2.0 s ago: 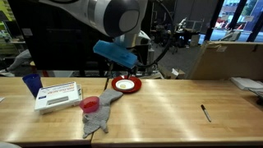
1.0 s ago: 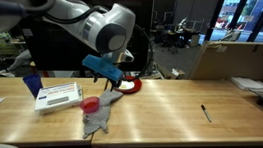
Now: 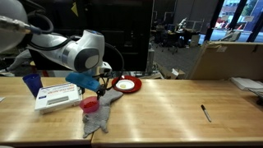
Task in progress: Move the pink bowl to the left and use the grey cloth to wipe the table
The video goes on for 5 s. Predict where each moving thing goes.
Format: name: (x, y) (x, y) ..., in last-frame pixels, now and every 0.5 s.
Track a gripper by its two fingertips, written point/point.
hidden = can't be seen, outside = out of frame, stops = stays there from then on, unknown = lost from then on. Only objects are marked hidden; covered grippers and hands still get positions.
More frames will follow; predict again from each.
pink bowl: (90, 104) (90, 105) (90, 105) (90, 106) (89, 106) (87, 108) (90, 106) (108, 95) (130, 97) (142, 100) (145, 102)
gripper: (98, 99)/(84, 94) (100, 101)/(87, 97) (102, 104)/(89, 101) (102, 106)/(89, 103) (98, 109)/(93, 107) (96, 108)/(96, 107) (99, 105)/(98, 105) (114, 94)/(114, 94) (139, 98)/(139, 98) (149, 101)/(149, 101) (152, 104)/(152, 104)

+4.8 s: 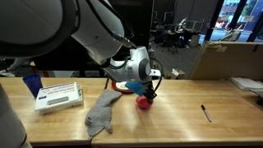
gripper: (150, 103)/(150, 103) (152, 108)/(150, 106) (149, 109)/(142, 104) (150, 107)/(140, 101) (151, 99)/(141, 95) (132, 79)/(120, 76) (111, 85)/(97, 82) (100, 101)/(84, 98) (95, 110)/(79, 107) (91, 114)/(76, 109) (94, 115)/(80, 109)

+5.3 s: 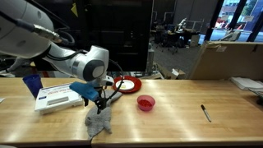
gripper: (99, 113)/(87, 106) (104, 110)/(96, 102) (103, 110)/(95, 102) (97, 110)/(94, 98) (92, 111)/(94, 100) (93, 112)/(95, 101) (89, 107)/(91, 97) (92, 107)/(96, 96) (96, 109)/(100, 98) (95, 113)/(99, 103) (95, 115)/(99, 105)

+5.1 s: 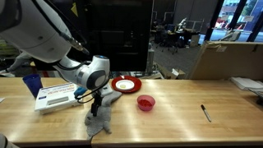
grey cloth: (101, 113) (101, 113) (101, 113) (102, 113) (105, 114) (110, 115) (115, 115) (117, 115) (110, 112) (99, 110) (89, 111)
gripper: (95, 115)/(99, 106) (96, 113)/(97, 109) (96, 111)/(96, 110) (98, 112)/(98, 112) (101, 113)/(102, 112) (107, 113)/(107, 112) (113, 113)/(113, 113) (117, 114)/(117, 113) (105, 110)/(105, 110) (97, 109)/(97, 108) (80, 108)/(80, 108)

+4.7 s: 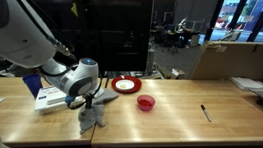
grey cloth: (95, 110) (84, 112) (74, 115) (67, 117) (63, 118) (62, 119) (66, 120) (79, 121) (91, 122) (107, 125) (110, 126)
gripper: (89, 108)/(89, 108) (76, 108)/(77, 108) (68, 110)/(68, 110) (60, 113)/(60, 113) (55, 115)/(56, 115) (55, 116)/(55, 115) (60, 117)/(60, 116) (73, 119)/(73, 118) (86, 120)/(86, 120) (103, 125)/(103, 125) (118, 133)/(118, 133)

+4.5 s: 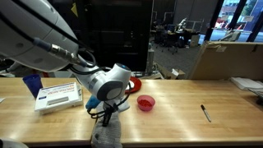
grey cloth: (108, 125) (110, 126) (112, 126) (106, 125) (95, 124) (84, 122) (76, 121) (70, 121) (64, 120) (58, 120) (54, 121)
gripper: (104, 126)/(104, 125) (118, 133)/(118, 133) (115, 130)/(115, 130) (102, 124)/(102, 124) (90, 122)/(90, 122) (77, 122)/(77, 121) (65, 121)/(65, 121) (59, 119)/(58, 119) (55, 118)/(55, 118) (49, 118)/(49, 118) (46, 118)/(46, 118)

